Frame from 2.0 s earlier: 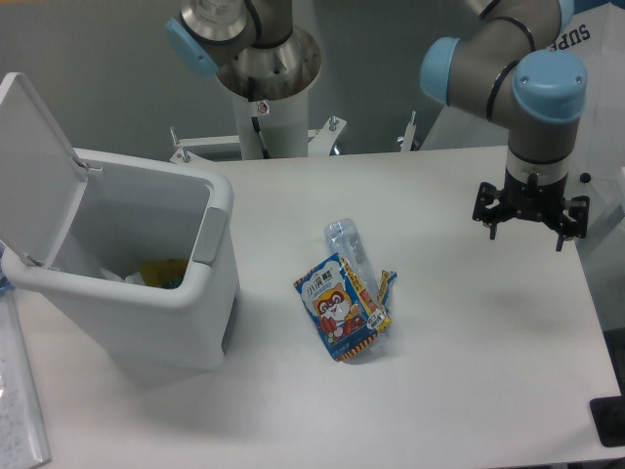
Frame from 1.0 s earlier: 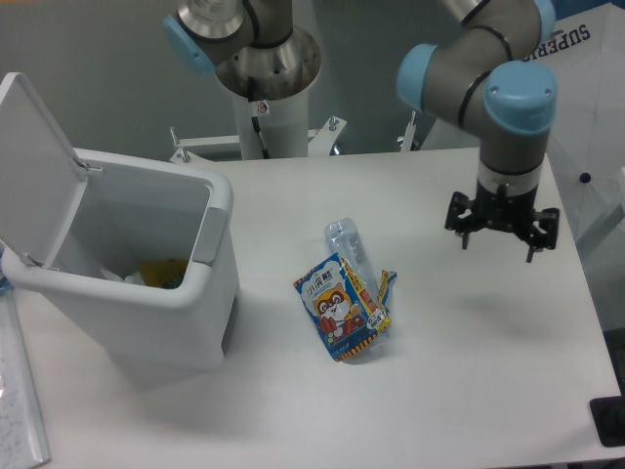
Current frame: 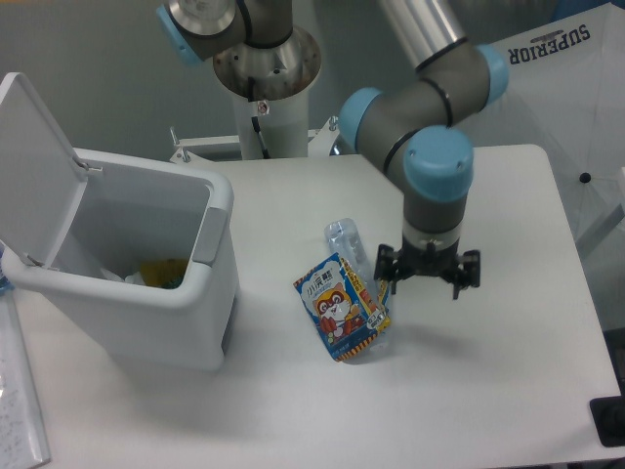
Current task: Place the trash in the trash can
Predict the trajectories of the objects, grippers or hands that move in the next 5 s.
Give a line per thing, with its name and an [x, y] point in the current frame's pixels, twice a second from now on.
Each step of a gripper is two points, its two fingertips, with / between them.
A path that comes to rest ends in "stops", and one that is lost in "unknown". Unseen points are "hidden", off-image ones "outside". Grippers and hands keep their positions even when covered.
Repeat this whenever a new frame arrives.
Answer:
blue cartoon snack bag: [342, 308] [342, 308] [334, 307] [310, 314] [310, 317] [343, 339] [361, 360] [319, 319] [222, 254] [153, 218] [145, 247]
gripper: [456, 292]/[399, 288] [418, 320]/[363, 314] [384, 332]/[336, 324] [360, 327]/[349, 325] [351, 328]/[351, 328] [361, 327]/[361, 327] [382, 324]/[382, 324] [346, 271]/[346, 271] [251, 168]/[251, 168] [154, 141]/[154, 141] [177, 155]/[96, 115]

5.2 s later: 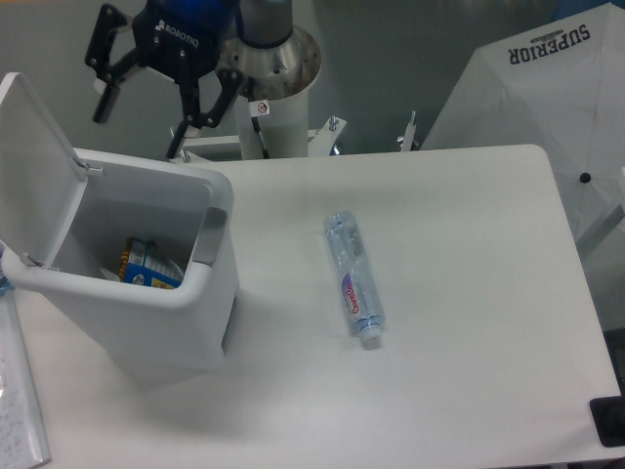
clear plastic water bottle: [355, 278] [355, 278] [355, 278] [355, 278] [355, 278] [355, 278] [355, 278] hidden hidden hidden [392, 270]
gripper: [177, 157]/[96, 116] [245, 159]/[161, 128] [364, 209]/[282, 188] [421, 288]/[360, 290] [415, 317]/[359, 319] [393, 327]/[341, 327] [392, 329]/[341, 329] [385, 330]/[351, 330] [373, 331]/[364, 331] [371, 331]/[366, 331] [388, 332]/[382, 332]

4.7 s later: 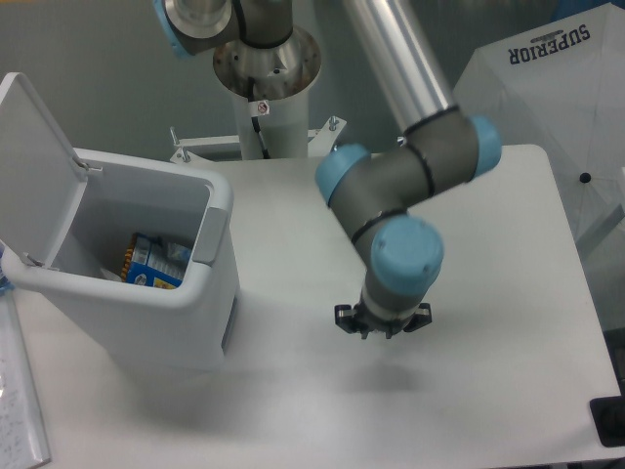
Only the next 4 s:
clear plastic water bottle: hidden [392, 270] [380, 278] [312, 240] [199, 195] [121, 196] [130, 228] [143, 254] [143, 254]
gripper: [378, 335]/[372, 335] [390, 329]/[384, 329] [385, 297]/[379, 296] [318, 249]/[311, 246] [159, 146]/[148, 137] [59, 159]/[47, 149] [86, 203]/[50, 169] [141, 237]/[71, 173] [332, 278]/[260, 239]

